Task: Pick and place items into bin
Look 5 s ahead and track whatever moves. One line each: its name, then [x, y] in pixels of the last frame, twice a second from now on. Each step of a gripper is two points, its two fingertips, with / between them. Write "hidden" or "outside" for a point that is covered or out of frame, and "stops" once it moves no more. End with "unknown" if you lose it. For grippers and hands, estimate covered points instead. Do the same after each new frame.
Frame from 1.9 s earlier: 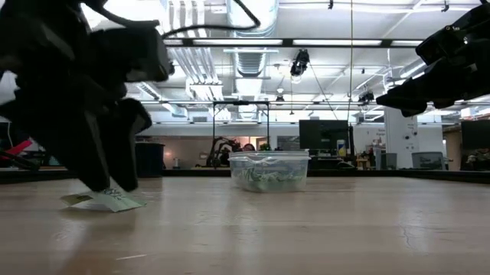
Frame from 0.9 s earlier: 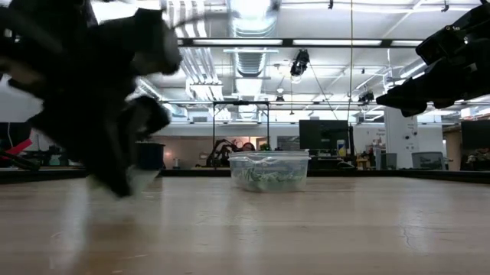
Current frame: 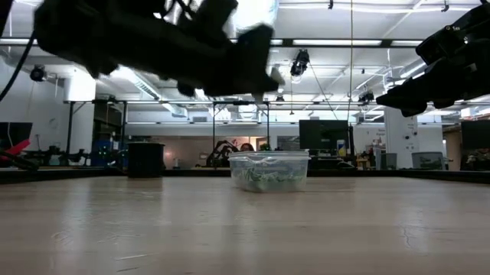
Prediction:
pale green paper packet: [266, 82] hidden hidden hidden hidden [268, 172] stops
robot's left gripper: [272, 72]/[272, 72] [271, 92]/[271, 92] [269, 93]/[271, 94] [271, 93]/[273, 94] [273, 93]/[276, 94] [264, 91]/[285, 96] [264, 91]/[287, 96] [293, 90]/[316, 86] [274, 85]/[282, 79] [181, 83]/[172, 74] [147, 82]/[135, 73]

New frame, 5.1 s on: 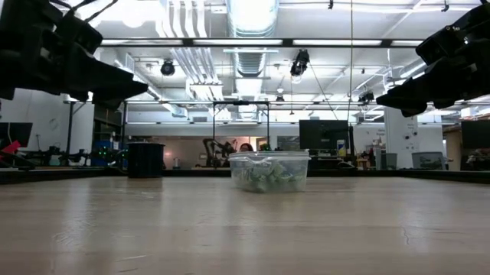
robot's left gripper: [145, 81]/[132, 72] [126, 94]/[112, 87] [115, 77]/[100, 70] [116, 76]/[101, 69] [116, 82]/[101, 76] [120, 80]/[106, 73] stops

